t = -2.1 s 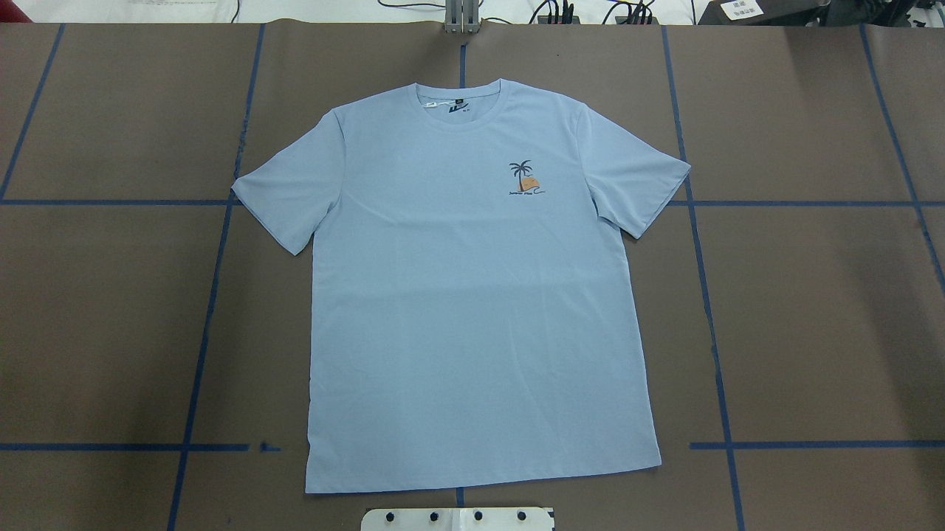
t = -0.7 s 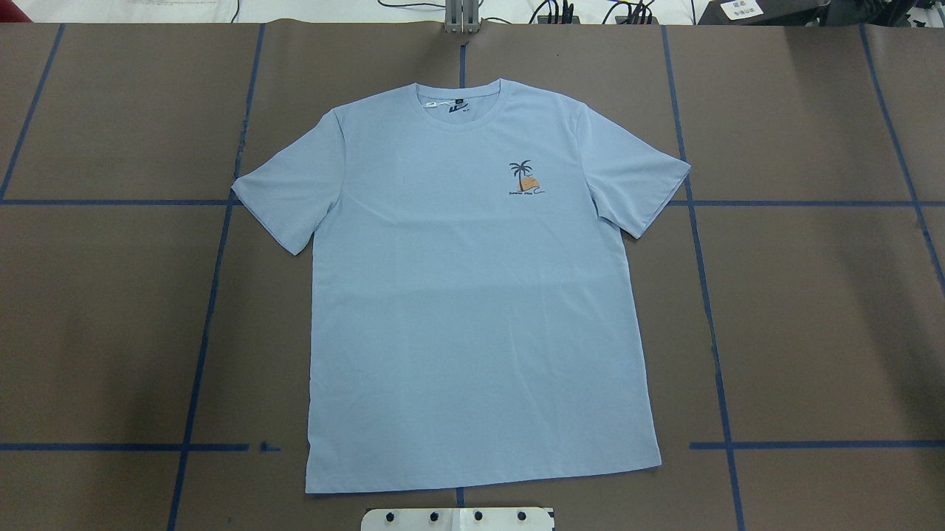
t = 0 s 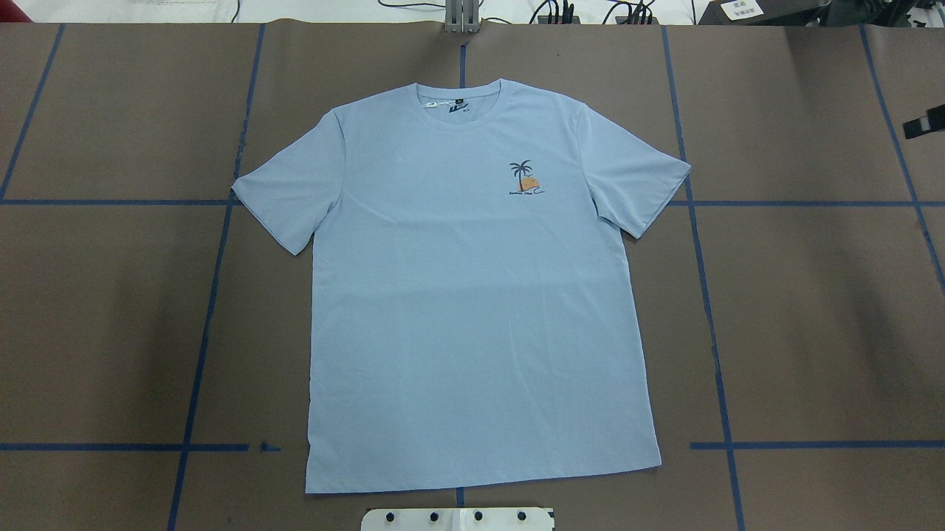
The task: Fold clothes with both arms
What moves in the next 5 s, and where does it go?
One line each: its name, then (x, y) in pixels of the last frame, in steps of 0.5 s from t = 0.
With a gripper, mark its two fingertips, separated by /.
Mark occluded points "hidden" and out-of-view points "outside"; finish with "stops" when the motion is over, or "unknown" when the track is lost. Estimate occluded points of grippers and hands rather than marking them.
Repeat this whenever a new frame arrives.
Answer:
robot's right gripper: (870, 125)/(919, 119) (704, 122)/(747, 121) (679, 157)/(705, 157) (671, 174)/(690, 173) (674, 175)/(692, 173) (680, 171)/(686, 171) (666, 152)/(667, 152) (615, 144)/(615, 144) (566, 154)/(567, 154) (542, 146)/(543, 146) (513, 151)/(535, 152)

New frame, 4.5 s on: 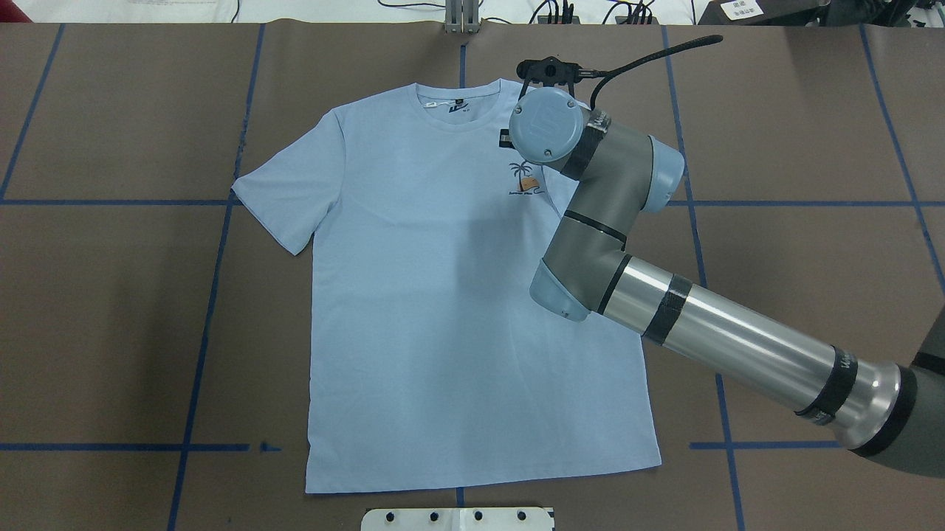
robot's left gripper: outside outside outside outside (82, 94)/(130, 104) (195, 139)/(234, 141) (219, 167)/(250, 170) (228, 179)/(255, 181) (234, 185)/(254, 187) (246, 184)/(249, 185) (274, 172)/(275, 172)
robot's right gripper: (541, 146)/(542, 146) (511, 151)/(534, 152) (525, 137)/(579, 134) (666, 90)/(723, 80) (848, 69)/(901, 57) (893, 76)/outside stops

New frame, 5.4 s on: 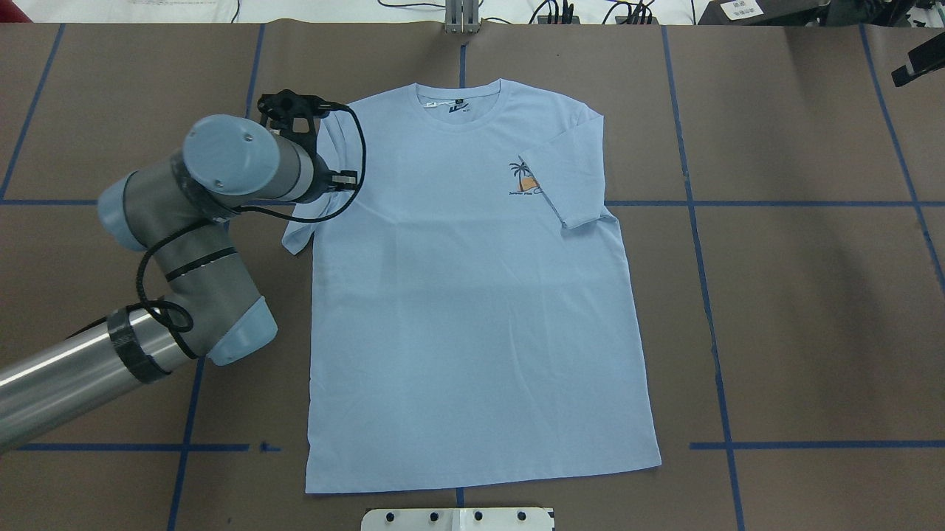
robot's left gripper: (326, 182)/(327, 183) (377, 185)/(377, 185) (382, 185)/(383, 185) (380, 181)/(407, 182) (345, 194)/(399, 196) (328, 244)/(383, 246) (309, 315)/(365, 315) (313, 407)/(363, 397) (303, 465)/(336, 456) (296, 477)/(329, 469) (298, 478)/(327, 472)
robot's right gripper: (897, 80)/outside (897, 82)/outside (896, 84)/outside (873, 90)/(926, 83) (778, 141)/(836, 142) (735, 234)/(787, 247) (700, 308)/(751, 327) (658, 366)/(702, 389) (643, 382)/(685, 407) stops

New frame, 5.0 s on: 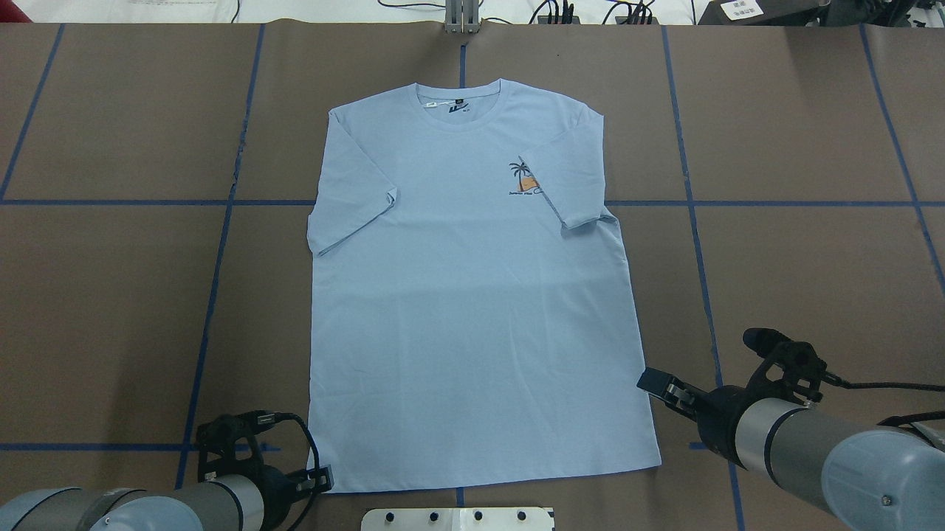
robot's left gripper: (298, 479)/(328, 471) (302, 483)/(328, 477) (306, 485)/(329, 480) (305, 486)/(328, 481) (309, 485)/(324, 482) (319, 483)/(319, 483) (322, 479)/(322, 479) (324, 473)/(324, 473) stops
robot's right gripper: (642, 381)/(686, 407) (642, 382)/(686, 407) (642, 381)/(686, 407) (641, 381)/(685, 407) (641, 382)/(685, 407) (642, 385)/(686, 410) (638, 408)/(691, 433) (637, 438)/(686, 463) (649, 459)/(676, 473) (650, 462)/(672, 473) (642, 463)/(662, 474)

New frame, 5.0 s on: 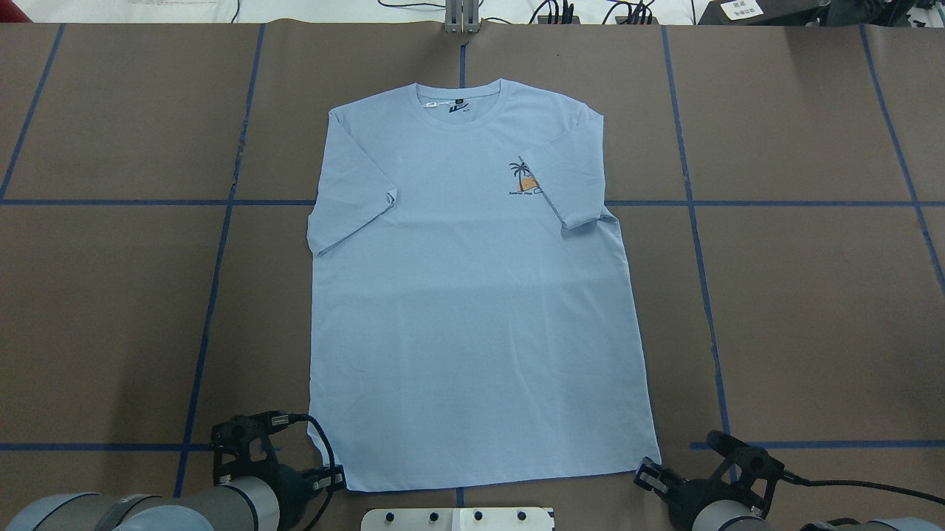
light blue t-shirt: (472, 291) (472, 291) (472, 291) (472, 326) (465, 333) (466, 267) (466, 252) (465, 244) (464, 238) stops
robot's left gripper: (330, 470)/(330, 469) (330, 469)/(331, 469) (329, 466)/(329, 466) (302, 490)/(303, 490) (272, 467)/(272, 467) (278, 324)/(279, 324) (295, 234)/(296, 234) (321, 178)/(321, 178) (324, 151)/(325, 151) stops
robot's right gripper: (642, 463)/(663, 474) (651, 465)/(651, 465) (655, 457)/(655, 457) (661, 476)/(661, 476) (661, 446)/(661, 446) (655, 329)/(655, 329) (637, 218)/(637, 218) (605, 176)/(605, 176) (600, 161)/(600, 161) (607, 153)/(607, 153) (623, 143)/(623, 143)

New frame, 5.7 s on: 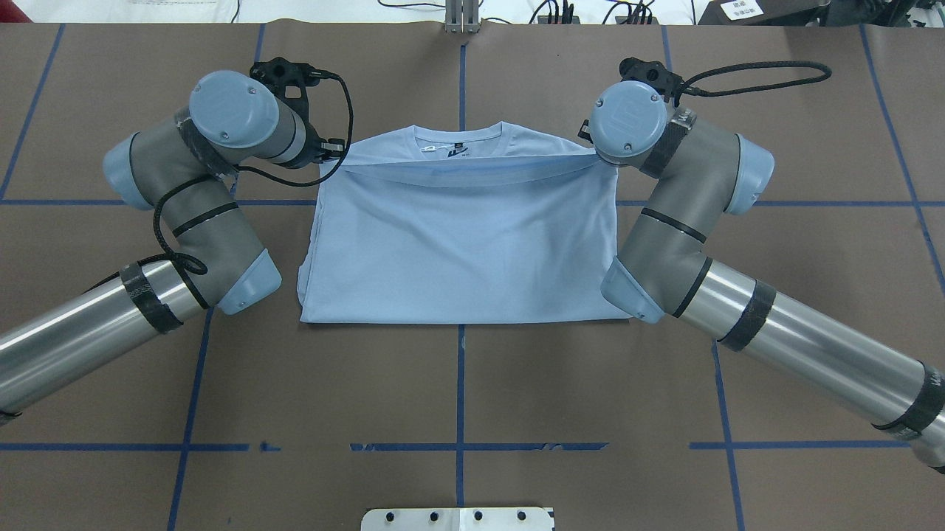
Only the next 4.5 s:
robot's left gripper: (321, 157)/(321, 157) (322, 160)/(322, 160) (316, 162)/(331, 164) (277, 174)/(328, 180) (256, 249)/(308, 254) (284, 302)/(314, 303) (291, 313)/(318, 314) (298, 319)/(319, 321) (307, 320)/(310, 320) (297, 311)/(297, 311)
robot's right gripper: (619, 151)/(619, 151) (609, 156)/(609, 156) (598, 153)/(617, 159) (610, 133)/(662, 138) (622, 134)/(678, 137) (625, 135)/(680, 138) stops

